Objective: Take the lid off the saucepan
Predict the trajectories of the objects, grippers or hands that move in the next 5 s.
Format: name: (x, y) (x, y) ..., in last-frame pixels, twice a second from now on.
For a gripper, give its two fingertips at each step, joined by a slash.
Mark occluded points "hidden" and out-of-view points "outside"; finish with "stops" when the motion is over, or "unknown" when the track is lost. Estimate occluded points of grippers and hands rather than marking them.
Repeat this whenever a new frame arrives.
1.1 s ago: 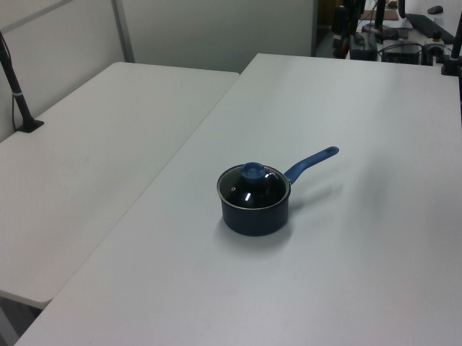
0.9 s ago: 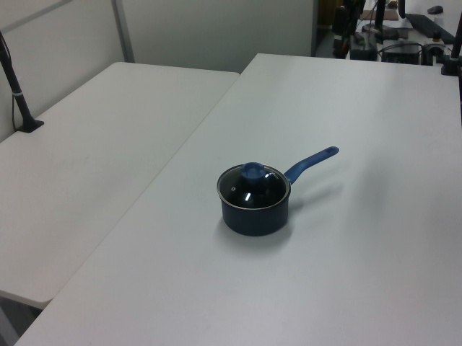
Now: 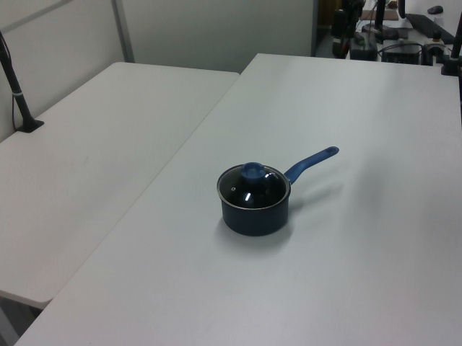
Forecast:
glass lid with blue knob: (253, 185) (253, 185) (253, 185) (253, 185) (246, 186) (244, 185) (245, 184) (247, 182) (251, 173) (258, 166) (274, 149)
gripper: (349, 38)/(337, 52) (337, 58)/(328, 73) (296, 113)/(274, 126) (268, 159)/(237, 167) (261, 173)/(229, 181) (257, 172)/(230, 180) (244, 177)/(239, 178) (243, 177)/(240, 178) (242, 169)/(242, 169) (248, 166)/(248, 166) (262, 147)/(262, 147)

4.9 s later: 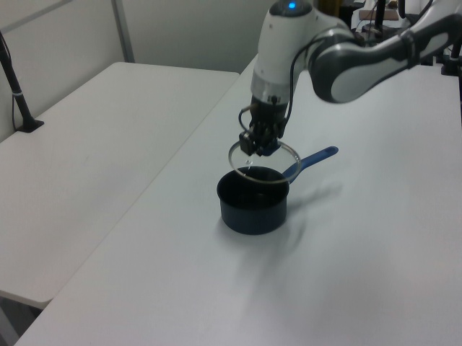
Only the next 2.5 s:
glass lid with blue knob: (265, 159) (295, 123) (335, 109) (352, 131) (348, 146) (347, 139)
gripper: (256, 158)/(256, 158) (287, 122)/(287, 122) (340, 102)/(340, 102) (347, 132)/(347, 132) (344, 146)/(343, 148) (345, 101)/(329, 114)

